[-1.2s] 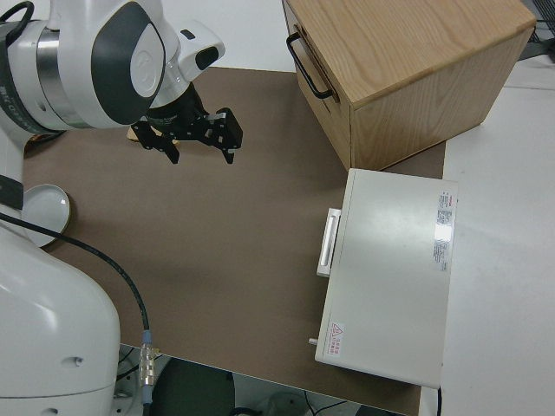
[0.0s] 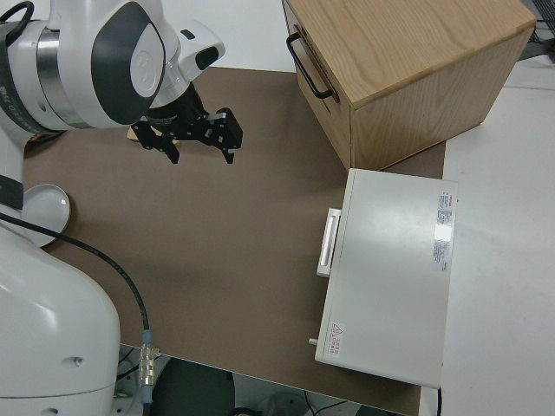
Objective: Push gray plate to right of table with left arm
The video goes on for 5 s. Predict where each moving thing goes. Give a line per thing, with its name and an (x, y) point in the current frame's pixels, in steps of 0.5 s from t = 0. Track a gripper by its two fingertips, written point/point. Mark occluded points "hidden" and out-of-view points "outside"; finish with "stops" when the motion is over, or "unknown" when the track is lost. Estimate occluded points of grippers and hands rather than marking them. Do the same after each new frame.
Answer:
gray plate: (40, 217) (40, 217) (40, 217) (40, 217) (40, 217) (40, 217) (41, 216) (42, 216) (56, 214) (74, 211) (94, 210)
left gripper: outside outside outside (12, 219)/(9, 234) (16, 222)/(13, 231) (18, 223)/(16, 229) (18, 223)/(17, 229) (19, 223)/(17, 228) (33, 221)/(31, 226) (50, 219)/(48, 224) (70, 218)/(68, 223)

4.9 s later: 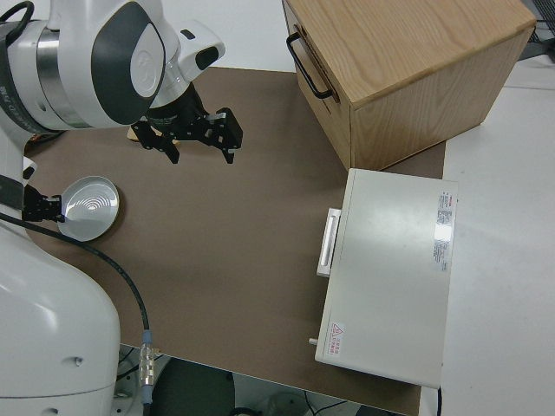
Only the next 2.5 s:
gray plate: (88, 209) (128, 217) (167, 225) (174, 227) stops
left gripper: (65, 217)/(63, 222) (104, 227)/(102, 232) (143, 238)/(141, 242) (119, 232)/(139, 230) (95, 225)/(133, 218) outside

